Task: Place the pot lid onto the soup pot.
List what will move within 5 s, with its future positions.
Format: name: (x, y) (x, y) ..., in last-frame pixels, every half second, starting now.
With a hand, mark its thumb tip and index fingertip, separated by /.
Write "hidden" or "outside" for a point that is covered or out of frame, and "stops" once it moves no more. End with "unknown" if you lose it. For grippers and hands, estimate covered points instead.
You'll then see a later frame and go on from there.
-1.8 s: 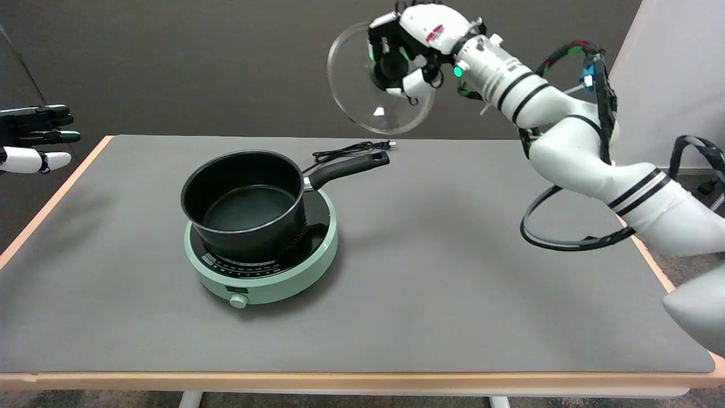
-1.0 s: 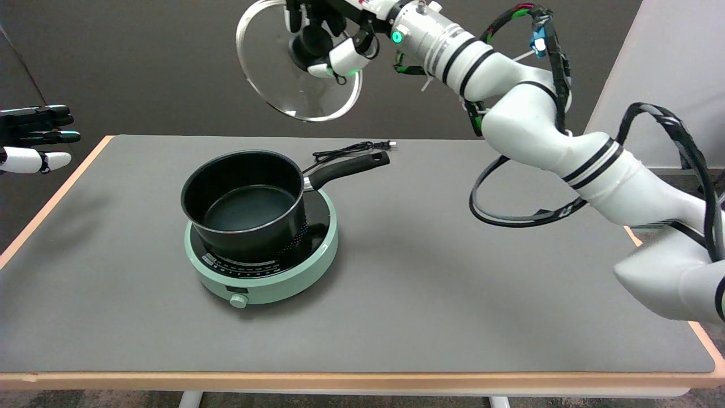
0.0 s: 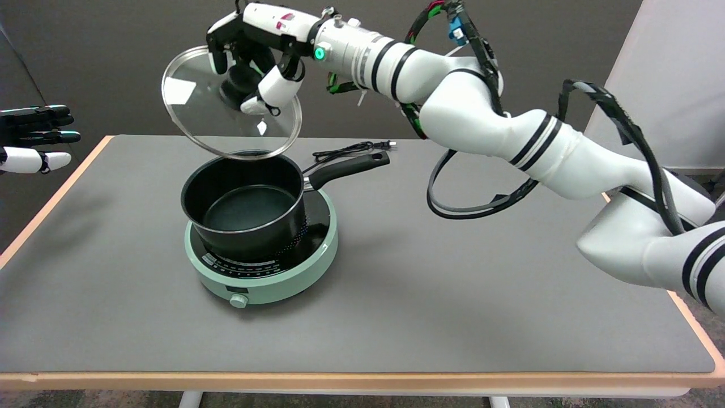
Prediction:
glass pot lid with black knob: (232, 101) (234, 119) (241, 137) (246, 147) (248, 155) (240, 165) (232, 175) (230, 184) (234, 184) (239, 184) (244, 185)
right robot hand: (244, 109)/(221, 74) (244, 124)/(222, 92) (248, 137)/(225, 109) (252, 145)/(225, 119) (254, 153)/(223, 131) (247, 162)/(214, 143) (240, 171)/(205, 154) (238, 179)/(202, 163) (242, 179)/(207, 165) (246, 180)/(212, 166) (250, 180)/(217, 168)

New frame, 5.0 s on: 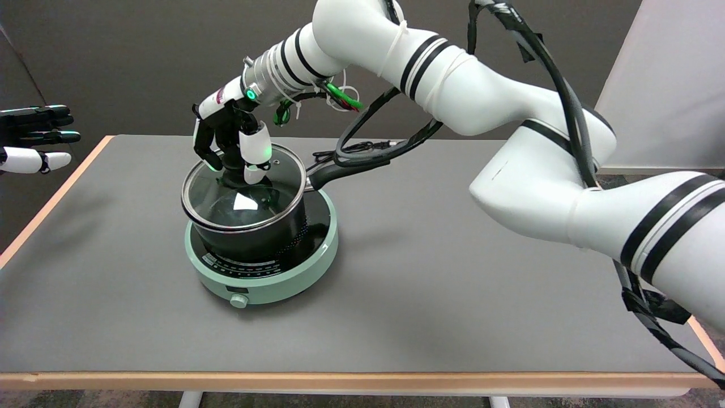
right robot hand: (250, 180)/(217, 168) (250, 182)/(217, 171) (249, 184)/(216, 175) (249, 185)/(216, 177) (251, 183)/(218, 175) (252, 181)/(219, 173) (253, 180)/(220, 173) (250, 182)/(217, 176) (247, 184)/(214, 179) (244, 186)/(213, 182) (244, 186)/(215, 185)

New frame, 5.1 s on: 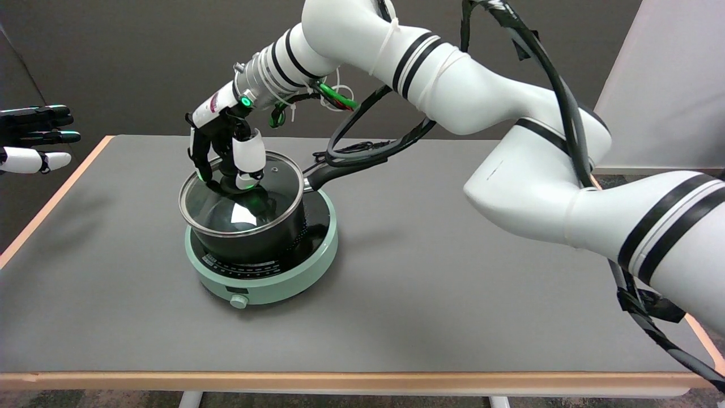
right robot hand: (244, 186)/(215, 186) (244, 184)/(217, 184) (244, 178)/(213, 172) (242, 176)/(212, 169) (239, 181)/(194, 158) (215, 195)/(182, 153) (205, 190)/(184, 138) (230, 127)/(222, 85) (254, 63)/(260, 32) (304, 22)/(312, 2) (393, 15)/(385, 6)

